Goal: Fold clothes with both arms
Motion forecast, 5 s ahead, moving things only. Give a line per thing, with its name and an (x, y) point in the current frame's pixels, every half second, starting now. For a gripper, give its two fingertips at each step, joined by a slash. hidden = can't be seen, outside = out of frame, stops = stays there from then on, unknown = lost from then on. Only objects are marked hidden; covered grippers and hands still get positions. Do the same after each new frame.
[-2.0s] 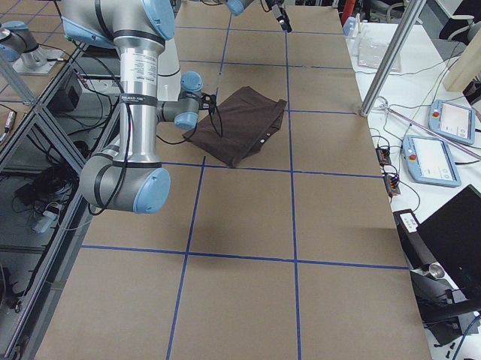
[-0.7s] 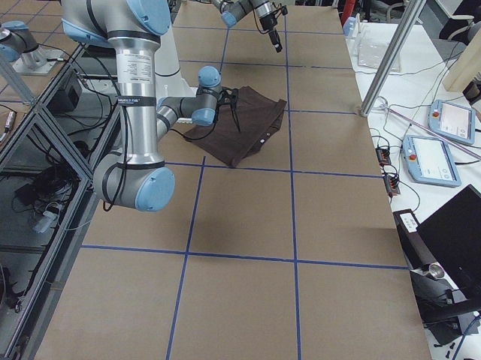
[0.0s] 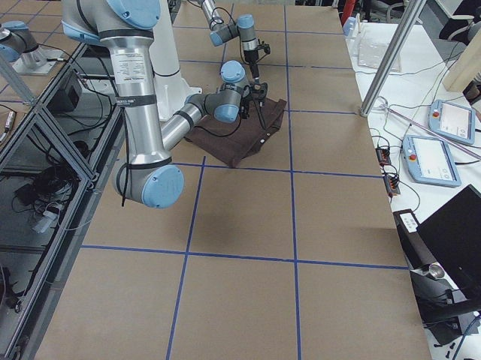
dark brown shirt: (238, 125) (238, 125) (238, 125) (238, 125) (243, 123) (257, 117) (270, 111) (277, 109) stops
robot's left gripper: (254, 79)/(257, 85) (250, 82)/(254, 88) (246, 86)/(250, 92) (245, 91)/(245, 91) (248, 86)/(248, 86) (269, 81)/(269, 81) (299, 84)/(299, 84) (315, 90)/(315, 90) (317, 88)/(321, 92) (311, 79)/(315, 85) (301, 65)/(304, 72)
robot's right gripper: (251, 98)/(248, 116) (256, 98)/(253, 116) (257, 99)/(253, 117) (257, 99)/(254, 117) (258, 100)/(255, 118) (260, 102)/(255, 120) (261, 105)/(256, 123) (261, 108)/(257, 126) (262, 109)/(257, 127) (260, 111)/(255, 127) (249, 108)/(247, 122)

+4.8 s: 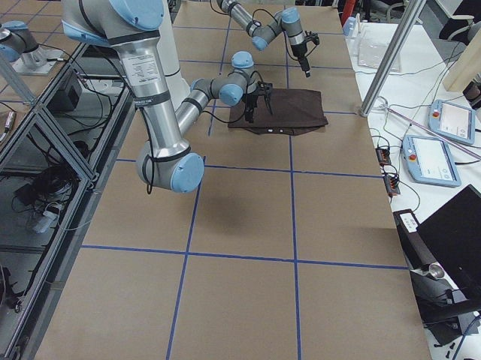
robot's left gripper: (304, 72)/(308, 78) (298, 61)/(301, 67) stops
robot's right gripper: (255, 108)/(252, 123) (242, 113)/(241, 125) (234, 121)/(233, 131) (232, 123)/(232, 133) (232, 126)/(232, 136) (233, 131)/(232, 140) (240, 127)/(239, 136) (251, 120)/(252, 130) (254, 123)/(255, 133) (254, 126)/(255, 136) (259, 134)/(258, 144)

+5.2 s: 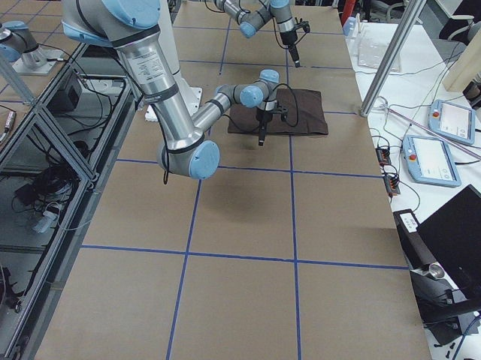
robot's left gripper: (295, 62)/(298, 68) (291, 64)/(294, 70) (267, 71)/(273, 75) (238, 82)/(246, 87) (232, 86)/(240, 90) (232, 86)/(240, 90) (233, 88)/(238, 90) (233, 90)/(234, 90) stops
robot's right gripper: (261, 135)/(260, 145) (262, 119)/(262, 130) (258, 103)/(258, 116) (255, 97)/(254, 111) (255, 96)/(254, 110) (255, 96)/(254, 110) (255, 98)/(254, 112) (254, 100)/(253, 114) (250, 99)/(246, 113) (238, 101)/(229, 113) (238, 109)/(228, 119)

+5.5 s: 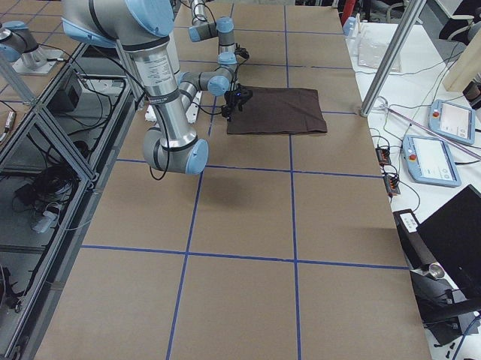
robot's right gripper: (240, 112)/(229, 121) (239, 116)/(229, 125) (237, 119)/(227, 128) (235, 120)/(225, 129) (235, 119)/(225, 129) (234, 120)/(225, 128) (235, 121)/(226, 128) (235, 122)/(230, 126) (234, 122)/(233, 123) (234, 118)/(234, 118) (224, 110)/(223, 110)

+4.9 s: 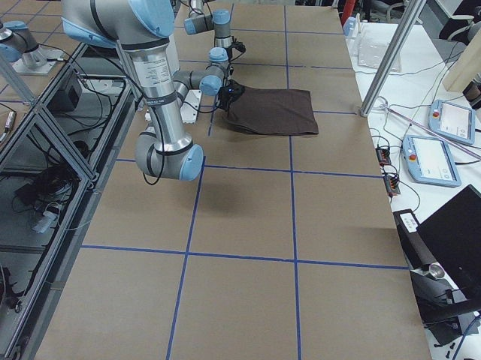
robot's left gripper: (228, 83)/(228, 84) (212, 78)/(212, 78) (223, 76)/(223, 76) (250, 77)/(250, 77) (261, 79)/(261, 79) (281, 84)/(282, 84) (297, 78)/(305, 81) (298, 68)/(305, 71) (301, 39)/(304, 45) (303, 10)/(299, 18) outside/(283, 7)
robot's right gripper: (228, 112)/(227, 112) (211, 105)/(210, 106) (227, 108)/(226, 109) (251, 109)/(251, 110) (270, 108)/(269, 108) (286, 115)/(285, 116) (302, 113)/(296, 124) (318, 114)/(313, 128) (329, 146)/(330, 162) (317, 187)/(322, 207) (294, 210)/(297, 234)

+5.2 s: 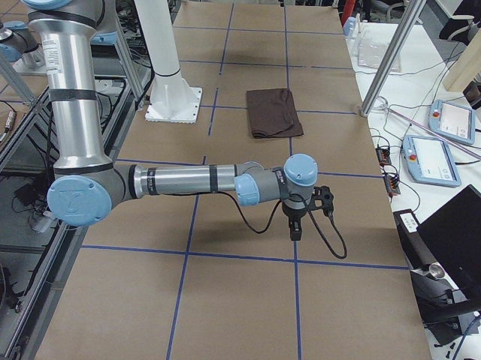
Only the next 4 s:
robot's left gripper: (285, 1)/(281, 8) outside/(276, 5) outside outside stops
robot's right gripper: (290, 212)/(293, 236) (277, 205)/(278, 230) (255, 213)/(254, 238) (245, 236)/(243, 264) (243, 239)/(241, 267) (244, 238)/(242, 266) (251, 237)/(250, 265) (259, 236)/(258, 264) (259, 235)/(259, 263)

